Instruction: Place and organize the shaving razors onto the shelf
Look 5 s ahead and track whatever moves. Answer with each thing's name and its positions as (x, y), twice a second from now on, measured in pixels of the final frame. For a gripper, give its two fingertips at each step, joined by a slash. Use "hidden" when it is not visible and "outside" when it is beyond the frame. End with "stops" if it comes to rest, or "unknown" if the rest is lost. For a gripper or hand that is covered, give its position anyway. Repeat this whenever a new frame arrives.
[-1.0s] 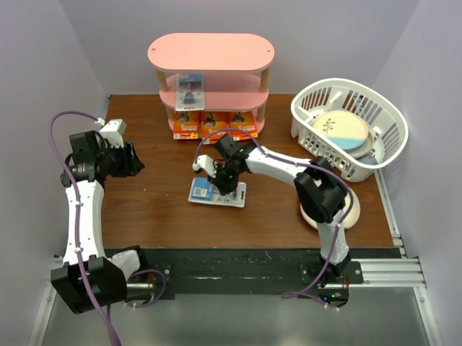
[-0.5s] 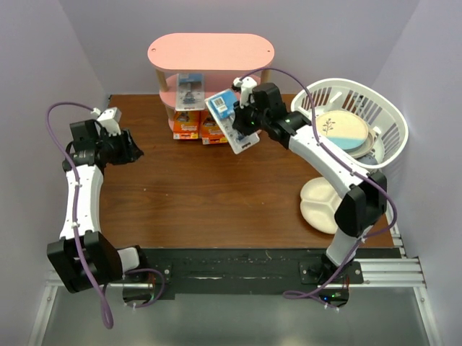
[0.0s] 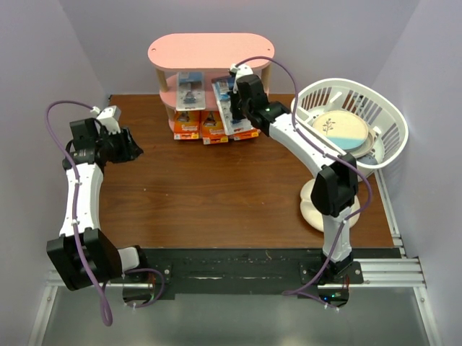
blue razor blister pack: (233, 106) (235, 102) (237, 103) (238, 104) (237, 103) (236, 101) (235, 95) (233, 91) stops
robot's left gripper: (132, 152)/(142, 151) (134, 155)/(143, 154) (136, 160)/(145, 159) (137, 160)/(146, 158) (136, 159)/(145, 158) (137, 165)/(146, 163) (137, 165)/(146, 164) (137, 166)/(146, 164) (138, 169)/(147, 167) (138, 172)/(147, 170) (139, 167)/(159, 165)
robot's right gripper: (234, 108)/(235, 108) (236, 98)/(237, 98) (228, 97)/(244, 95) (235, 100)/(252, 98) (247, 132)/(247, 132) (239, 129)/(239, 129) (237, 122)/(237, 122) (235, 120)/(235, 120) (233, 114)/(233, 114) (232, 112)/(232, 112) (228, 144)/(248, 134)

